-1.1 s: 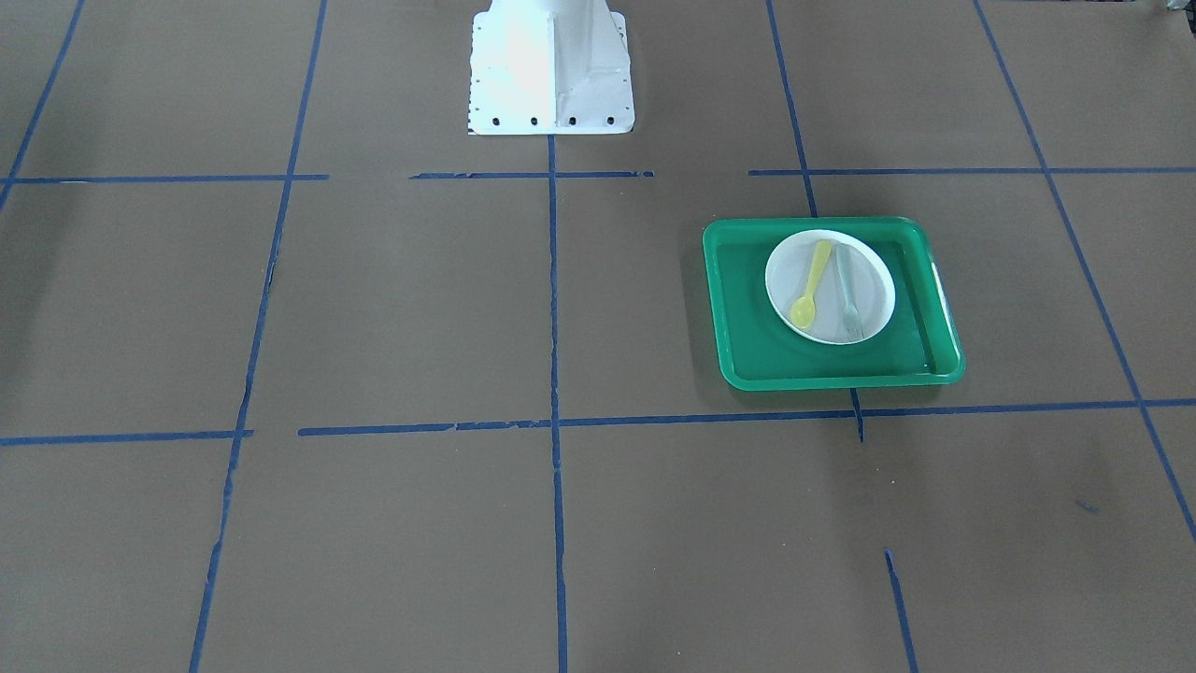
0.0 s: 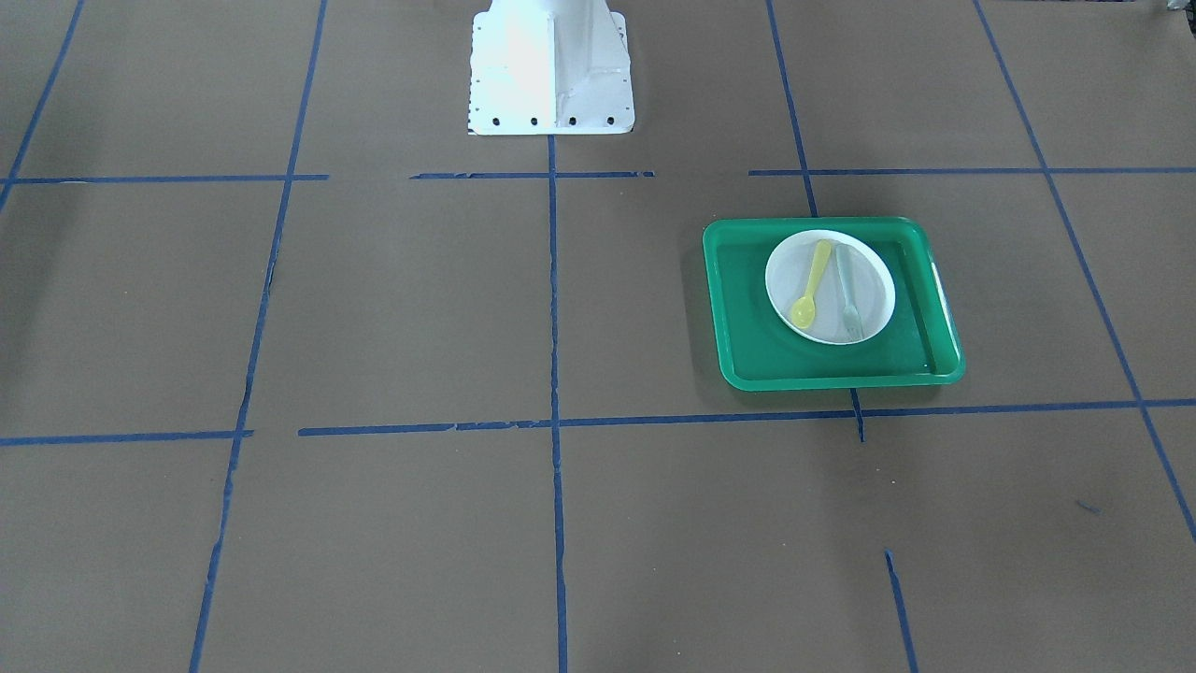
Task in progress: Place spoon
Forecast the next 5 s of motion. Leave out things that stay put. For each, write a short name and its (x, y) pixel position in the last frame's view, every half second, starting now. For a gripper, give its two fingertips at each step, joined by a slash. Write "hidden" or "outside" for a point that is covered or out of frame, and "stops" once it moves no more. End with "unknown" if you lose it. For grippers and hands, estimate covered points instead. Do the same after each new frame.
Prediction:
yellow plastic spoon: (811, 288) (811, 288) (811, 288) (811, 288) (811, 288) (811, 288) (812, 288) (814, 288) (811, 281) (802, 274) (778, 291)
robot's left gripper: outside (1175, 336)/(1095, 319) (962, 316)/(901, 296) (863, 296)/(816, 277) (846, 300)/(800, 281) (841, 306)/(796, 288) (839, 307)/(800, 291) (827, 301)/(804, 292) (818, 294)/(809, 290) (803, 278)/(793, 277) (780, 303)/(769, 304)

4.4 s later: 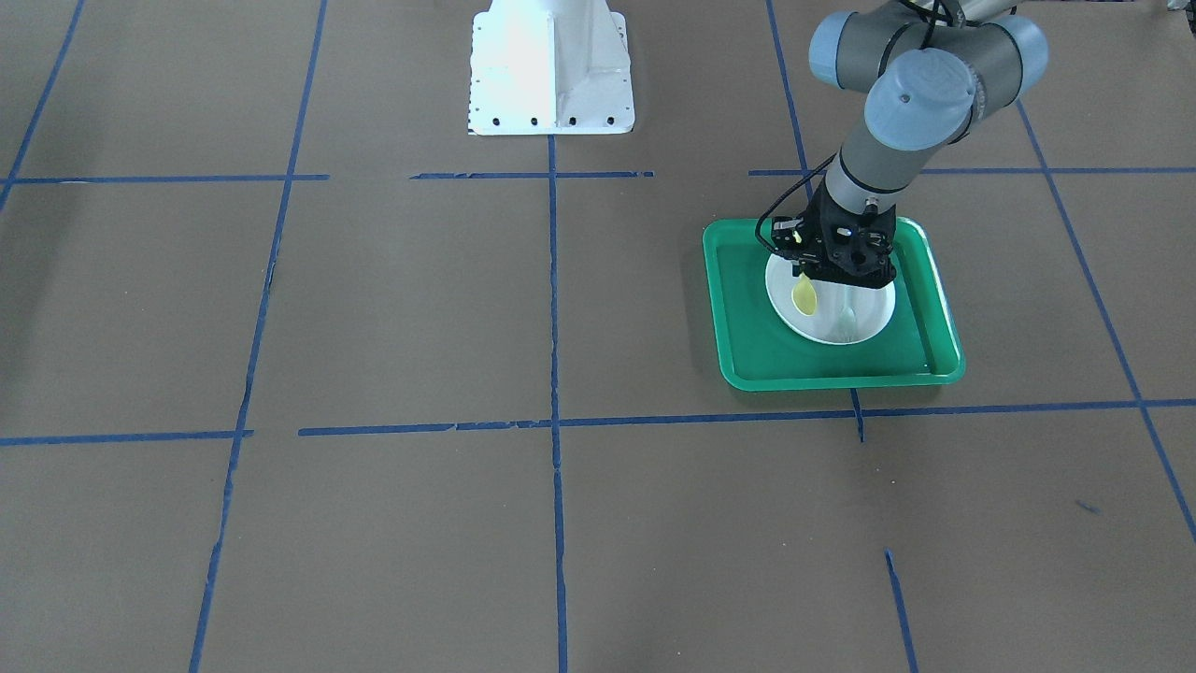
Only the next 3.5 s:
yellow plastic spoon: (805, 271) (782, 288) (758, 305) (750, 309) stops
robot's left gripper: (808, 278)/(798, 276) (782, 299)/(772, 299) (763, 319)/(754, 320) (749, 309)/(738, 310) (766, 309)/(737, 312) (915, 328)/(867, 334) (1158, 299)/(1106, 297) outside

